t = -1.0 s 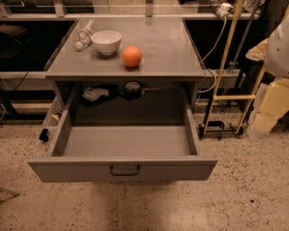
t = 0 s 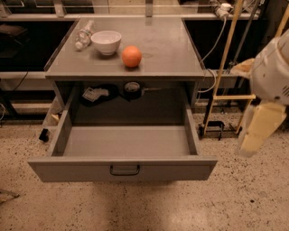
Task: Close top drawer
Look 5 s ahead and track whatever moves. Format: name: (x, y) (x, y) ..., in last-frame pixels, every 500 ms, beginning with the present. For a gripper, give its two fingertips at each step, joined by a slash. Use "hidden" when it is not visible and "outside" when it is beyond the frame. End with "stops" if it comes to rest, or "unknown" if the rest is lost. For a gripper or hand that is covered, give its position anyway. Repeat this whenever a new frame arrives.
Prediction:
grey drawer with black handle: (125, 133) (125, 133) (125, 133) (125, 133) (125, 132) (125, 129) (126, 122) (128, 116) (127, 113) (127, 111) (127, 107)
robot gripper with yellow fingers: (231, 71)/(244, 154) (188, 120)/(211, 194) (161, 173)/(191, 229) (158, 203)/(182, 229) (165, 193)/(176, 229) (173, 176)/(172, 228) (173, 164)/(168, 221) (166, 155)/(156, 208) (162, 152)/(148, 205) (161, 145)/(147, 195) (158, 136)/(144, 184)

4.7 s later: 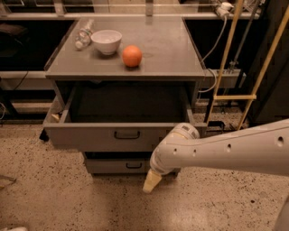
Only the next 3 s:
grey drawer with black handle: (127, 111) (128, 105) (128, 99) (128, 96) stops
robot gripper with yellow fingers: (161, 143)/(146, 191) (157, 132)/(143, 180) (154, 122)/(140, 169) (145, 109)/(134, 153) (139, 101)/(129, 143) (140, 105)/(129, 148) (143, 115)/(130, 160)

